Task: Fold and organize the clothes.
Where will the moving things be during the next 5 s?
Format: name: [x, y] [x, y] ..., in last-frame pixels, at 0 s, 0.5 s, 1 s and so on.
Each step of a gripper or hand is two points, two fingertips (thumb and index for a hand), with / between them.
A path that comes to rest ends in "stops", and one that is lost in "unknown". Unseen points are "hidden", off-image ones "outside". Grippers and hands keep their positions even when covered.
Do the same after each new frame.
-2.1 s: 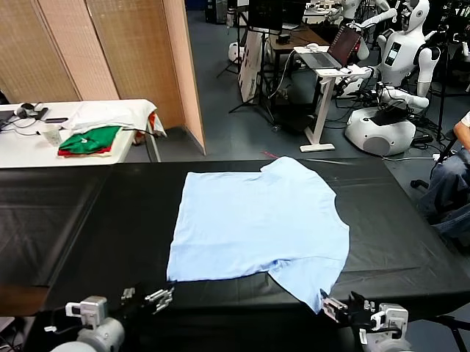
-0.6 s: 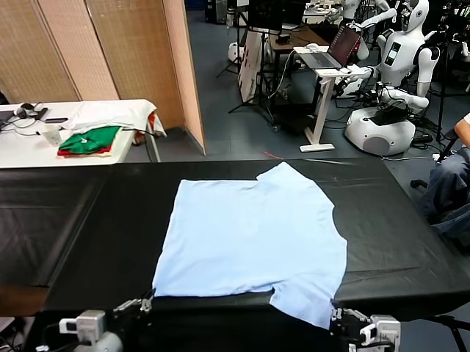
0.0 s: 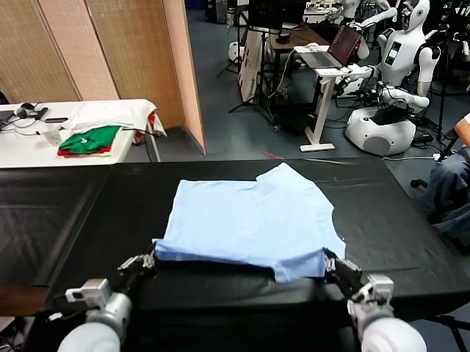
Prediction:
light blue T-shirt: [254, 224] [251, 216] [251, 214] [250, 216] [250, 220] [249, 224] [246, 232] [243, 240] stops
robot's left gripper: [154, 243]/[157, 243] [157, 237]/[160, 237] [157, 226]/[161, 226] [151, 247]/[179, 249] [155, 253]/[176, 253] [153, 263]/[155, 263] [143, 288]/[146, 288] [118, 277]/[149, 280] [122, 237]/[153, 236] [131, 212]/[157, 210] [143, 201]/[167, 200]
robot's right gripper: [326, 233]/[323, 233] [319, 226]/[316, 226] [326, 228]/[304, 230] [336, 251]/[308, 253] [323, 256]/[320, 256] [330, 271]/[328, 271] [331, 274]/[323, 275] [337, 260]/[307, 266] [329, 207]/[302, 210] [316, 186]/[292, 189] [312, 187]/[288, 191]

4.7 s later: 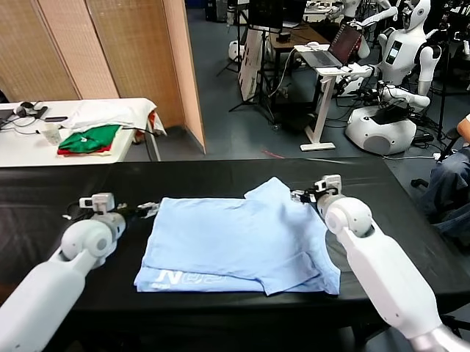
light blue T-shirt: [241, 243] [241, 243] [241, 243] [241, 242] [238, 243] [237, 252] [238, 255] [236, 257] stops
robot's left gripper: [136, 204]/[161, 203] [147, 202]/[170, 202] [152, 201]/[174, 200] [167, 202]/[169, 202] [158, 197]/[160, 197] [158, 215]/[160, 215] [155, 233]/[158, 233] [151, 251]/[153, 252] [150, 255]/[153, 255] [132, 240]/[161, 245] [132, 236]/[160, 235]
robot's right gripper: [313, 183]/[289, 187] [310, 188]/[287, 191] [303, 191]/[288, 193] [297, 189]/[295, 189] [309, 192]/[307, 192] [316, 216]/[314, 217] [316, 230]/[313, 230] [313, 234]/[310, 234] [308, 237]/[305, 238] [327, 227]/[300, 233] [333, 223]/[306, 226]

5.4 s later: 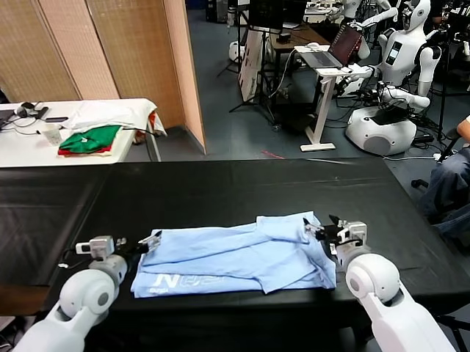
light blue T-shirt: [235, 258] [235, 258] [238, 254] [240, 251] [240, 251] [240, 251] [239, 251] [212, 250] [196, 249] [209, 249] [217, 250]
robot's left gripper: [136, 233]/[162, 232] [136, 237]/[163, 236] [154, 232]/[156, 232] [156, 224]/[159, 224] [132, 232]/[159, 230] [137, 251]/[164, 247] [155, 254]/[164, 252] [139, 245]/[142, 246] [102, 228]/[106, 229] [177, 234]/[181, 234] [223, 230]/[226, 230]
robot's right gripper: [331, 215]/[305, 216] [324, 213]/[302, 213] [321, 213]/[318, 213] [328, 210]/[313, 210] [347, 207]/[320, 207] [347, 212]/[319, 212] [346, 212]/[318, 212] [351, 214]/[322, 213] [355, 218]/[326, 217] [367, 226]/[337, 224] [370, 233]/[340, 231]

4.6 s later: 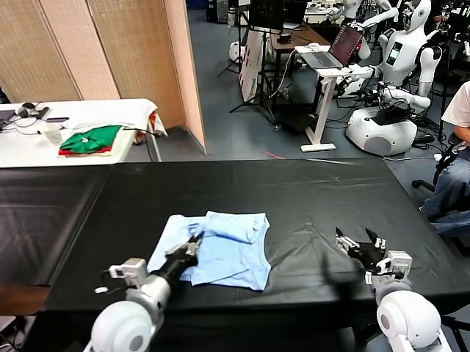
light blue T-shirt: [213, 249] [218, 250] [222, 250] [222, 250] [222, 250] [222, 250] [222, 250] [223, 250] [219, 249] [186, 245] [105, 231]
robot's left gripper: [189, 234]/[192, 234] [228, 229]/[231, 229] [241, 230]/[244, 230] [248, 231]/[251, 231] [233, 226]/[256, 221] [172, 218]/[198, 216] [158, 234]/[183, 230] [167, 242]/[190, 236] [186, 245]/[190, 243] [165, 234]/[168, 234] [99, 217]/[102, 217]
robot's right gripper: [368, 228]/[338, 226] [370, 233]/[340, 231] [366, 233]/[336, 231] [364, 232]/[334, 231] [333, 228]/[305, 231] [290, 227]/[265, 237] [300, 226]/[274, 234] [321, 215]/[293, 219] [322, 214]/[295, 217] [324, 217]/[296, 220] [321, 221]/[294, 223]

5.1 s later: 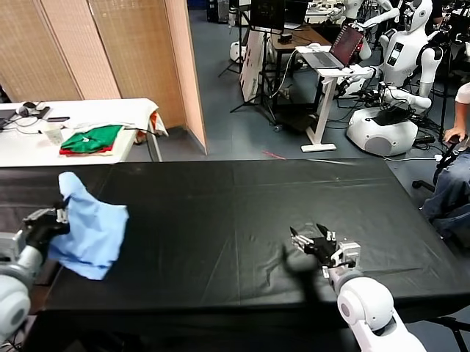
light blue T-shirt: [87, 228] [131, 238] [170, 249] [171, 249] [171, 249] [189, 257] [214, 262] [221, 262] [227, 262] [231, 263] [231, 263]
human hand on the left: [460, 140]/[446, 141] [457, 137]/[444, 139] [459, 128]/[447, 128] outside outside outside [428, 140]/[422, 140] stops
robot's left gripper: [81, 210]/[85, 211] [129, 217]/[132, 217] [186, 225]/[202, 227] [152, 210]/[183, 214] [145, 216]/[176, 219] [141, 217]/[172, 220] [142, 219]/[173, 221] [145, 221]/[175, 223] [147, 227]/[177, 229] [144, 233]/[174, 234] [138, 246]/[169, 245]
robot's right gripper: [320, 222]/[293, 224] [320, 225]/[293, 228] [292, 233]/[268, 235] [246, 241]/[223, 245] [220, 256]/[196, 261] [216, 271]/[214, 271] [252, 269]/[250, 269] [289, 272]/[275, 271] [312, 244]/[283, 248] [308, 230]/[281, 239] [335, 223]/[305, 229]

